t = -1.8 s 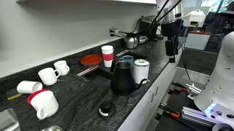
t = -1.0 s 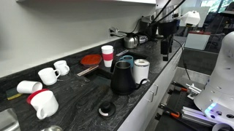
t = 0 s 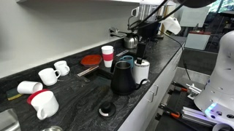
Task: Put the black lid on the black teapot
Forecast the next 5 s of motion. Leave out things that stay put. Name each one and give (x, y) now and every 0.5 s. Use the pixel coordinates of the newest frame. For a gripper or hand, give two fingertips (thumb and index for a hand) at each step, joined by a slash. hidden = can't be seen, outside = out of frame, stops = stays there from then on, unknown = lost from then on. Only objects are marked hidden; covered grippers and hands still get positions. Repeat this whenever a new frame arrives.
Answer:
black robot gripper: (139, 64)/(145, 56) (135, 69)/(142, 60) (122, 90)/(131, 77) (121, 97)/(129, 83) (119, 103)/(127, 89) (117, 110)/(124, 94) (112, 116)/(117, 100) (111, 116)/(115, 100) (109, 114)/(113, 101) (107, 112)/(111, 103) (106, 110)/(109, 104)

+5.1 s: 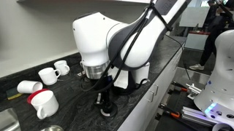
black round lid: (109, 110) (98, 100) (88, 82) (94, 68) (101, 52) (120, 50) (124, 51) (127, 53) (128, 54) (128, 55) (127, 56)
black robot gripper: (106, 110)/(109, 104) (95, 101)/(99, 96) (86, 82)/(90, 77) (92, 68)/(96, 64) (99, 52)/(103, 49) (118, 49)/(123, 46) (122, 50)/(127, 48) (125, 52)/(129, 50) (126, 53)/(131, 52) (125, 54)/(130, 53) (124, 55)/(129, 54)
human hand on the left: outside (196, 8)/(194, 8) (181, 11)/(179, 11) (175, 25)/(174, 26) (186, 16)/(185, 17) (177, 27)/(175, 28) outside outside outside outside outside
human hand on the right: outside (197, 10)/(194, 12) (188, 14)/(185, 16) (187, 14)/(184, 16) (191, 14)/(189, 16) (200, 20)/(198, 22) outside outside outside outside outside

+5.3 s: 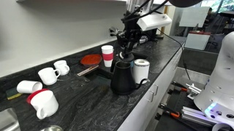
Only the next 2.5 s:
black round lid: (126, 56) (125, 59) (123, 63) stops
black robot gripper: (124, 55)/(128, 55) (122, 58)/(127, 57) (120, 61)/(125, 60) (119, 55)/(128, 55) (118, 48)/(131, 49) (118, 43)/(134, 43)

